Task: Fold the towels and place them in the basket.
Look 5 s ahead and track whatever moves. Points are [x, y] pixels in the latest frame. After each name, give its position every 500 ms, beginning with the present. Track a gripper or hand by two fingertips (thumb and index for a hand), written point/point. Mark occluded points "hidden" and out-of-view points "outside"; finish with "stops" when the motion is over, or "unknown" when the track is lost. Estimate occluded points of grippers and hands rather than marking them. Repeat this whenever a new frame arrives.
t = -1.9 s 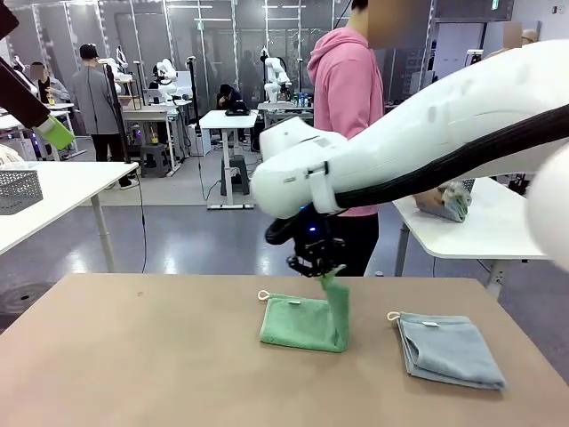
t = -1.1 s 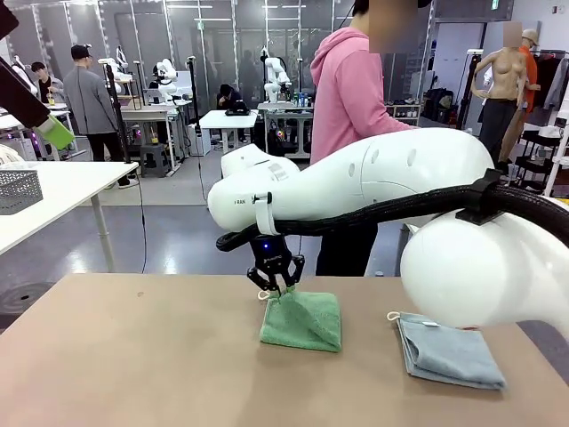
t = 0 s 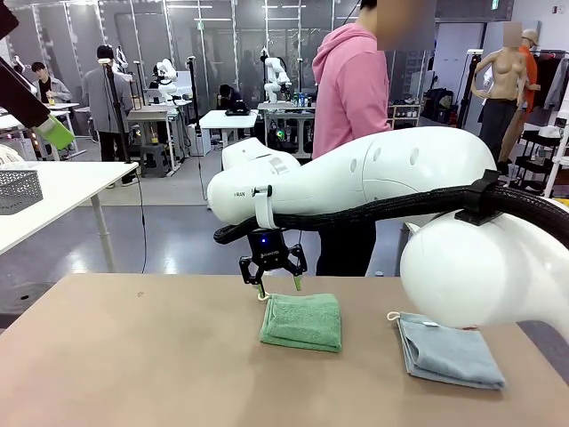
green towel: [302, 322] [302, 322] [302, 322] [302, 322] [302, 322] [302, 322] [302, 322] [299, 320] [299, 318] [300, 317] [313, 311]
hand on the left: outside outside [357, 245]/[351, 250] outside outside [326, 235]/[322, 241] [281, 237]/[277, 243] [240, 239]/[237, 247] [251, 239]/[248, 248] [262, 240]/[259, 248] [270, 240]/[267, 248]
robot's right gripper: [298, 289]/[265, 295] [298, 289]/[265, 295] [300, 278]/[266, 283] [338, 285]/[302, 279] [350, 319]/[319, 298] [348, 330]/[319, 309] [338, 330]/[311, 310] [329, 326]/[311, 313] [321, 322]/[317, 320] [320, 322]/[318, 320] [329, 292]/[326, 291]

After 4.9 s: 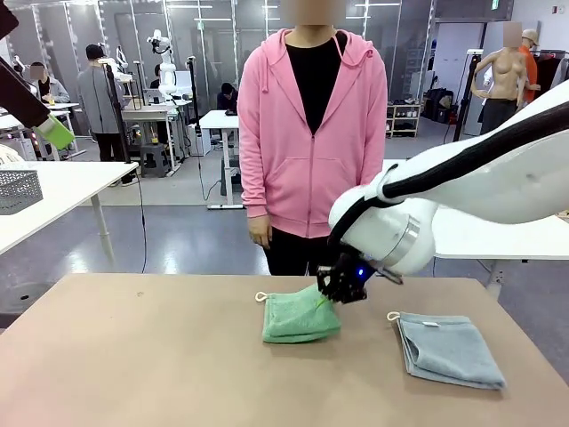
green towel: [300, 316] [364, 291] [412, 302] [428, 315] [445, 329] [453, 340] stops
hand on the left: [270, 240]/[268, 248] [269, 239]/[267, 247] [273, 240]/[270, 249] [267, 240]/[265, 248] [261, 239]/[259, 248] [254, 238]/[252, 247] [247, 242]/[245, 250] [251, 246]/[248, 255] [276, 258]/[273, 267] [288, 263]/[285, 272] [288, 262]/[284, 273]
hand on the right: outside [357, 239]/[361, 246] [355, 239]/[357, 246] [350, 239]/[352, 245] [344, 238]/[346, 245] [338, 237]/[340, 244] [339, 238]/[343, 246] [350, 246]/[353, 254] [370, 264]/[374, 272] [401, 270]/[406, 277] [432, 270]/[438, 276]
robot's right gripper: [324, 305]/[321, 303] [369, 266]/[366, 266] [419, 275]/[416, 275] [456, 303]/[453, 303] [493, 322]/[465, 322] [497, 323]/[466, 323] [505, 319]/[462, 320] [505, 320]/[462, 321] [505, 320]/[462, 321] [553, 262]/[506, 267] outside/[553, 181]

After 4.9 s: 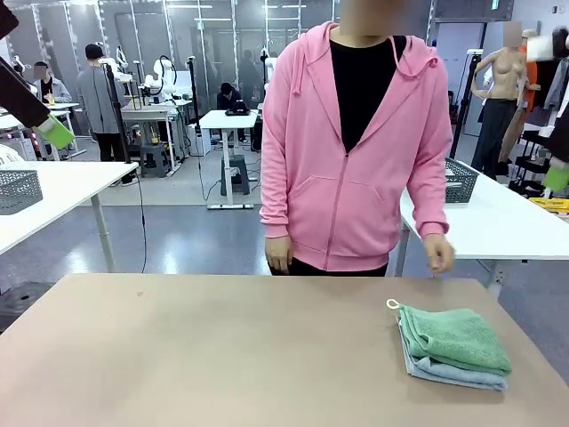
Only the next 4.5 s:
green towel: [453, 340] [438, 327] [423, 314] [428, 251] [438, 175] [443, 155] [442, 171] stops
blue-grey towel: [449, 350] [440, 340] [431, 330] [432, 265] [436, 186] [438, 156] hidden hidden hidden hidden
hand on the left: [291, 263]/[287, 274] [275, 256]/[272, 267] [260, 250]/[256, 259] [276, 255]/[271, 263] [299, 263]/[293, 270] [332, 251]/[327, 257] [356, 235]/[350, 241] [347, 237]/[339, 244] [337, 239]/[330, 245] [332, 240]/[325, 246]
hand on the right: [433, 268]/[437, 274] [429, 279]/[439, 284] [426, 290]/[441, 294] [427, 233]/[435, 240] [429, 159]/[427, 169] [431, 145]/[427, 155] [434, 170]/[434, 175] [422, 171]/[424, 176] [392, 174]/[391, 181] [373, 176]/[372, 183]
robot's right gripper: outside/[547, 192] outside stops

